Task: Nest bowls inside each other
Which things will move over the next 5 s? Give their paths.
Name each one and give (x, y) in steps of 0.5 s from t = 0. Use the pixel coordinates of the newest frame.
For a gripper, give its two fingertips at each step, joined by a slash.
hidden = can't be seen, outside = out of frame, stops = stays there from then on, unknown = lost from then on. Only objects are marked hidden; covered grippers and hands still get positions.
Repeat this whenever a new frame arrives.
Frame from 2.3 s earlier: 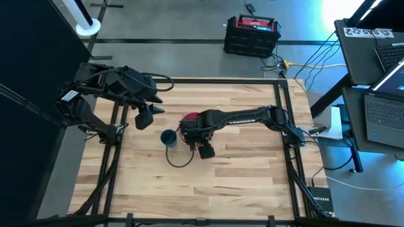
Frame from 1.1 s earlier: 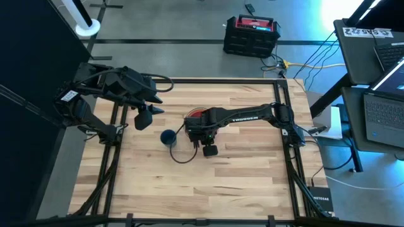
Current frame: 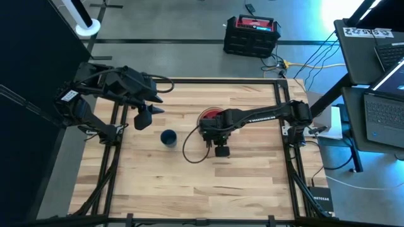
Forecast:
stack of nested bowls, red on top: (213, 124) (215, 130) stops
blue cup: (169, 138) (169, 138) (169, 138) (169, 138) (169, 138) (169, 138) (169, 138) (176, 128) stops
robot's left gripper: (162, 103)/(163, 111) (162, 102)/(163, 110) (162, 102)/(163, 110) (162, 102)/(163, 110) (170, 116)/(171, 123) (169, 128)/(168, 135) (172, 128)/(171, 131) (177, 121)/(177, 121) (180, 122)/(180, 122) (179, 120)/(179, 123) (169, 117)/(169, 119)
robot's right gripper: (216, 147)/(216, 147) (219, 152)/(219, 152) (220, 153)/(219, 148) (217, 146)/(216, 139) (220, 135)/(219, 127) (226, 127)/(227, 118) (227, 130)/(228, 121) (227, 129)/(229, 121) (227, 129)/(229, 121) (228, 129)/(230, 121) (236, 130)/(237, 126)

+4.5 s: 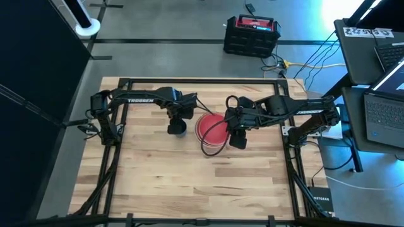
robot's left gripper: (179, 120)/(179, 123) (169, 117)/(169, 119) (145, 119)/(145, 119) (147, 121)/(147, 121) (145, 122)/(145, 122) (145, 123)/(145, 123) (145, 123)/(145, 123) (147, 123)/(147, 123) (149, 124)/(149, 124) (141, 122)/(141, 122) (147, 127)/(147, 127)
robot's right gripper: (228, 129)/(230, 121) (236, 130)/(237, 126) (232, 137)/(232, 137) (235, 130)/(235, 130) (247, 122)/(247, 122) (249, 124)/(249, 124) (247, 128)/(247, 128) (246, 130)/(246, 130) stops

